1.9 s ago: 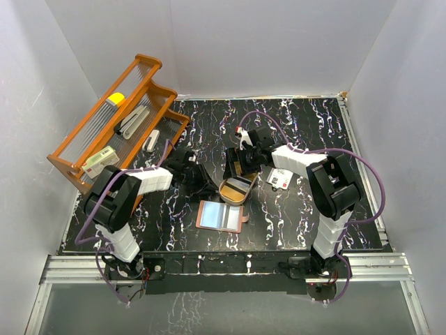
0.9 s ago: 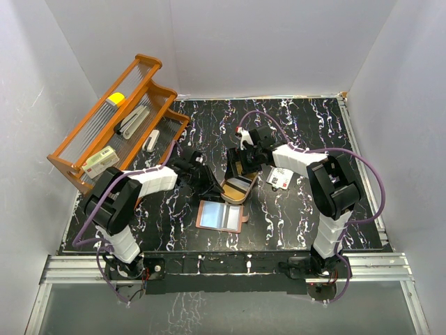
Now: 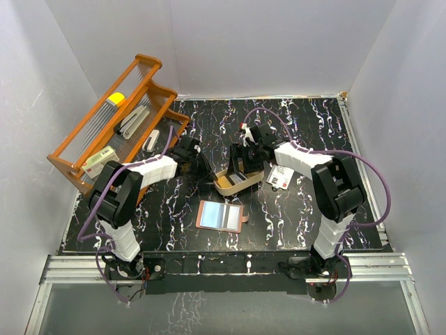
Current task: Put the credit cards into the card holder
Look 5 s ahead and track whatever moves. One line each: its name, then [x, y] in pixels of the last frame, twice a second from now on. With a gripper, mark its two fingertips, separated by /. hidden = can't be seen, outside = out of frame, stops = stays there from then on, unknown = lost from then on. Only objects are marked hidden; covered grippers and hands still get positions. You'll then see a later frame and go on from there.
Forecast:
tan oval tray: [238, 179] [234, 174] [230, 168] stops
orange card with black stripe: [226, 182] [223, 177] [219, 171] [217, 171] [216, 170] [216, 170] [216, 170] [216, 170] [217, 170] stops
black card: [238, 178] [233, 173] [229, 168] [228, 168] [227, 168] [227, 168] [227, 168] [227, 168] hidden hidden [229, 165]
robot's left gripper: [213, 179]/[216, 178] [207, 171]/[209, 170] [206, 168]/[207, 168] [206, 167]/[208, 167] [204, 167]/[206, 166] [204, 167]/[206, 166] stops
robot's right gripper: [228, 174]/[244, 172] [222, 169]/[239, 167] [221, 164]/[239, 161] [218, 166]/[236, 163] [217, 165]/[232, 164] [210, 165]/[223, 166] [213, 166]/[222, 167] [214, 166]/[222, 167] [212, 164]/[220, 165] [213, 168]/[219, 170] [224, 168]/[225, 168]

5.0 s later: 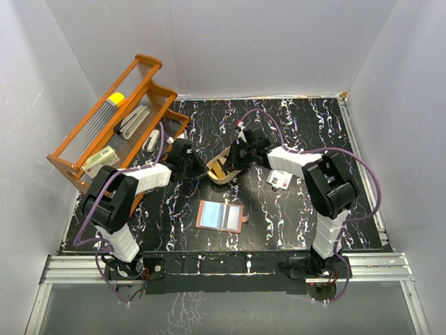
robot's left gripper: [206, 170]/[208, 169] [203, 167]/[210, 163] [211, 162]/[220, 155] [218, 162]/[221, 160] [217, 168]/[221, 166] [212, 177]/[219, 170] [216, 171]/[222, 165] [219, 169]/[221, 167] [216, 174]/[220, 170] [218, 173]/[222, 168] [220, 166]/[221, 166]
robot's right gripper: [223, 168]/[225, 168] [226, 163]/[227, 163] [229, 155]/[230, 156] [226, 160]/[227, 161] [228, 159]/[229, 160] [230, 159]/[230, 159] [229, 161]/[230, 162] [228, 164]/[229, 166] [229, 169]/[230, 170] stops

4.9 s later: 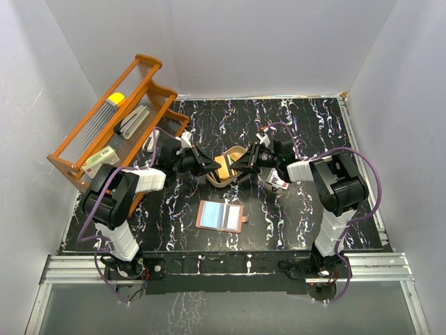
orange card with black stripe: [224, 167] [226, 169] [226, 171] [226, 170] [224, 172] [220, 176] [215, 177] [213, 182] [214, 185] [215, 186] [216, 196]
robot's left gripper: [220, 166]/[221, 166] [221, 168]/[222, 168] [221, 170]/[222, 169] [221, 169]/[224, 166] [220, 167]/[221, 166] [216, 170]/[217, 170] [210, 171]/[210, 171] [209, 176]/[209, 176] [210, 179]/[210, 179] [209, 182]/[211, 178] [196, 194]/[201, 189]
robot's right gripper: [230, 166]/[231, 167] [233, 169]/[234, 170] [235, 170]/[235, 171] [235, 169]/[235, 169] [234, 166]/[235, 167] [236, 166]/[236, 167] [237, 158]/[241, 161] [238, 160]/[245, 163] [219, 172]/[224, 175] [219, 173]/[220, 174] [219, 182]/[220, 183]

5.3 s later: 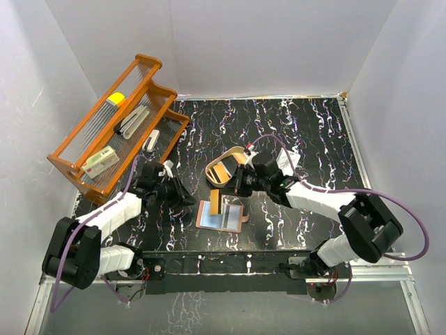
orange card with black stripe: [216, 202] [221, 214] [223, 216] stops
robot's left gripper: [193, 202]/[195, 201] [197, 214]/[198, 213] [198, 215]/[199, 215] [197, 216]/[198, 216] stops
robot's right gripper: [220, 191]/[221, 192] [224, 204]/[225, 204] [226, 205]/[227, 205] [230, 207]/[231, 207] stops

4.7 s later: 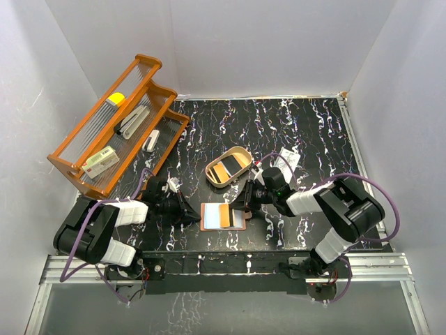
orange card with black stripe: [226, 216] [226, 216] [224, 216] [224, 215] [223, 216] [220, 216] [219, 216] [216, 219] [208, 226] stops
pink card holder with clear sleeves: [224, 216] [224, 216] [225, 216] [226, 216] [226, 216] [227, 216] [228, 216] [224, 219] [215, 225] stops
robot's right gripper: [230, 205]/[232, 206] [231, 205]/[232, 205] [227, 205]/[227, 205] [227, 199]/[235, 201] [221, 205]/[231, 207] [215, 207]/[224, 210] [216, 210]/[227, 212] [214, 213]/[224, 216] [207, 219]/[215, 221] stops

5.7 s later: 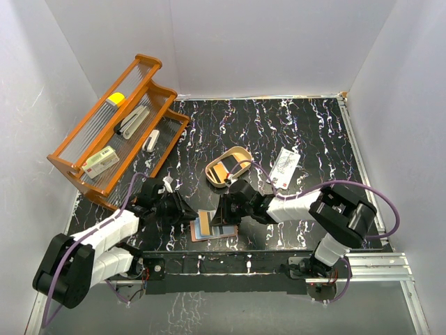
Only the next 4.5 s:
orange card with black stripe: [206, 224] [206, 223] [210, 223] [212, 223] [213, 223] [215, 223] [217, 223] stops
robot's left gripper: [195, 218]/[198, 215] [200, 218]/[202, 215] [203, 216]/[205, 213] [203, 217]/[206, 214] [205, 217]/[207, 214] [207, 218]/[210, 215] [211, 217]/[214, 214] [210, 211]/[212, 208] [202, 211]/[205, 209] [201, 215]/[204, 213]
robot's right gripper: [211, 224]/[214, 224] [211, 224]/[213, 224] [210, 222]/[212, 222] [216, 218]/[220, 217] [219, 214]/[224, 213] [224, 187]/[233, 185] [226, 171]/[240, 169] [218, 166]/[231, 162] [217, 171]/[231, 166] [222, 168]/[231, 165]

